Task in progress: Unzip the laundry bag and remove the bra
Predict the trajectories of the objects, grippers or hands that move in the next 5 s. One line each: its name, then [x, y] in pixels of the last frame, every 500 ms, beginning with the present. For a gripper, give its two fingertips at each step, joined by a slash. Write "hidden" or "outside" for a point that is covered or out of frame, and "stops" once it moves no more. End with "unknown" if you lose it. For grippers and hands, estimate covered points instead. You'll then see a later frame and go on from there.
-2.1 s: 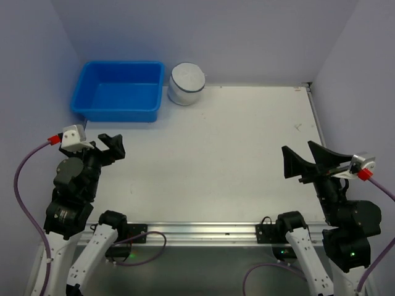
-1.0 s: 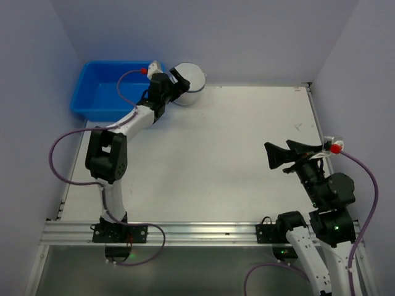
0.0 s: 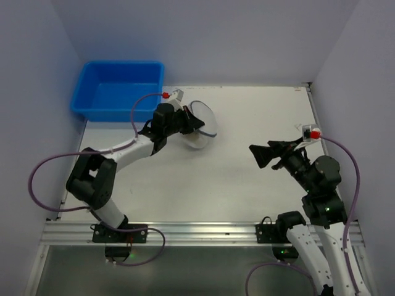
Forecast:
white mesh laundry bag: [199, 125] [205, 167] [198, 168] [197, 164] [196, 164] [194, 163] [193, 162] [192, 160] [193, 149] [191, 147] [189, 148]
robot's left gripper: [203, 123]/[203, 123] [195, 175]/[196, 175] [185, 175]/[186, 175] [185, 173]/[186, 172] [185, 173]/[186, 173] [185, 174]/[186, 173] [184, 174]/[185, 174] [182, 174]/[183, 174] [171, 148]/[184, 146] [165, 166]/[178, 158] [178, 161]/[187, 153]
robot's right gripper: [251, 146]/[268, 142] [219, 158]/[234, 156] [217, 167]/[228, 165] [215, 171]/[220, 170] [213, 167]/[216, 166] [211, 165]/[213, 165] [210, 164]/[212, 163] [209, 163]/[209, 163] [207, 165]/[207, 165] [195, 167]/[195, 167] [191, 166]/[191, 166]

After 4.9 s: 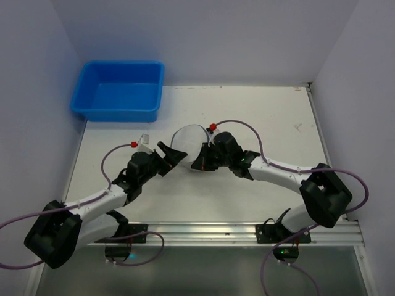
white mesh laundry bag: [189, 147] [188, 149] [188, 150] [192, 139] [190, 144] [188, 146] [186, 148] [185, 148] [194, 145] [192, 154] [186, 154]
robot's left gripper: [177, 162]/[186, 154] [182, 154]/[182, 154] [181, 156]/[181, 156] [185, 137]/[185, 137] [182, 147]/[182, 147] [181, 148]/[182, 148] [180, 148]/[181, 148] [178, 151]/[178, 151] [169, 142]/[184, 137] [173, 159]/[185, 153] [182, 155]/[182, 155]
robot's right gripper: [192, 166]/[192, 166] [195, 167]/[195, 167] [219, 155]/[219, 155] [207, 164]/[207, 164] [206, 155]/[213, 151] [205, 159]/[212, 154] [203, 158]/[208, 153] [206, 155]/[206, 155] [194, 165]/[194, 165] [179, 171]/[179, 171] [194, 168]/[194, 168]

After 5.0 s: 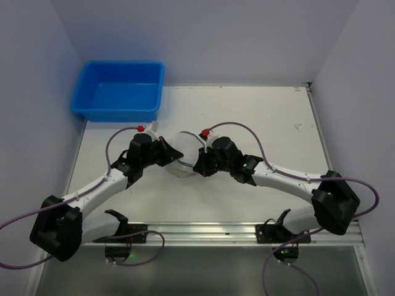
white mesh laundry bag: [186, 154] [190, 154] [195, 149] [195, 148] [193, 149] [197, 147] [197, 146] [194, 148] [191, 152] [191, 154] [190, 155]
robot's left gripper: [182, 155]/[182, 155] [185, 150]/[186, 150] [167, 139]/[182, 133] [176, 158]/[185, 154] [181, 153]/[181, 153] [179, 138]/[187, 136] [171, 151]/[182, 145] [182, 153]/[182, 153] [178, 161]/[178, 161] [166, 163]/[177, 158] [162, 158]/[174, 153]
robot's right gripper: [194, 168]/[194, 168] [211, 164]/[211, 164] [186, 166]/[186, 166] [181, 163]/[181, 163] [199, 165]/[199, 165] [196, 166]/[196, 166] [181, 160]/[181, 160] [190, 165]/[190, 165] [214, 162]/[214, 162] [216, 154]/[221, 152] [206, 152]/[211, 151]

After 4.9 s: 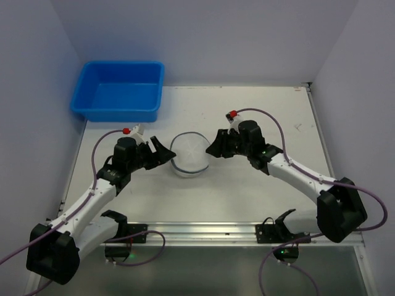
robot's left gripper: [163, 159]/[175, 154] [162, 159]/[173, 154] [166, 152]/[176, 148] [167, 150]/[175, 146] [174, 130]/[181, 129] [177, 140]/[183, 140] [173, 138]/[178, 139] [177, 141]/[178, 141] [177, 141]/[177, 141] [192, 140]/[192, 140] [222, 152]/[226, 153]
robot's right gripper: [207, 150]/[212, 149] [205, 157]/[210, 156] [204, 159]/[209, 159] [204, 159]/[209, 159] [204, 159]/[209, 159] [203, 160]/[208, 160] [203, 160]/[208, 160] [203, 160]/[208, 160] [203, 160]/[208, 160] [202, 153]/[210, 153] [240, 148]/[256, 152]

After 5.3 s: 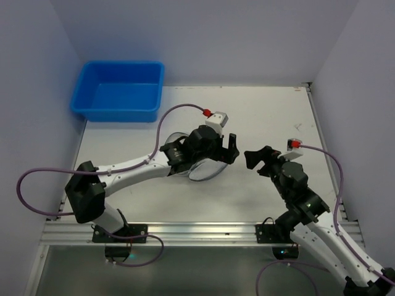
white mesh laundry bag: [194, 158] [195, 170] [195, 170] [196, 170] [195, 172] [193, 174] [197, 171] [201, 171] [206, 176] stops
white bra: [182, 154] [182, 156] [182, 156] [183, 156] [184, 157] [183, 158] [188, 155] [194, 151] [193, 136] [145, 86] [111, 75]
robot's left gripper: [219, 146]/[239, 153] [201, 137]/[222, 141] [176, 142]/[196, 143] [176, 149]/[196, 150] [170, 147]/[191, 148] [172, 148]/[192, 150] [182, 151]/[182, 151] [194, 157]/[194, 157] [189, 124]/[189, 124] [128, 58]/[128, 58] [92, 65]/[92, 65]
robot's right gripper: [247, 152]/[263, 156] [226, 153]/[240, 154] [195, 154]/[207, 155] [197, 157]/[197, 157] [200, 160]/[200, 160] [195, 163]/[195, 163] [197, 162]/[197, 162] [205, 157]/[205, 157] [207, 162]/[207, 162] stops

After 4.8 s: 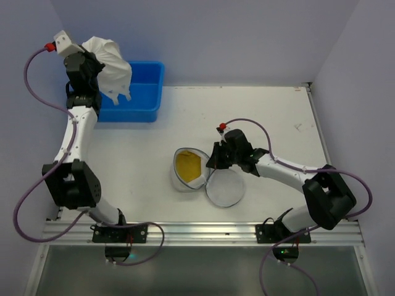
white bra: [110, 68] [115, 90] [119, 87] stops
robot's left gripper: [92, 53]/[92, 53] [98, 85]/[106, 80] [108, 78]/[125, 68] [183, 136]/[197, 136] [184, 158]/[195, 158] [174, 162]/[192, 163] [179, 159]/[196, 160] [184, 158]/[198, 159] [173, 160]/[190, 160] [186, 161]/[186, 161] [194, 161]/[194, 161]

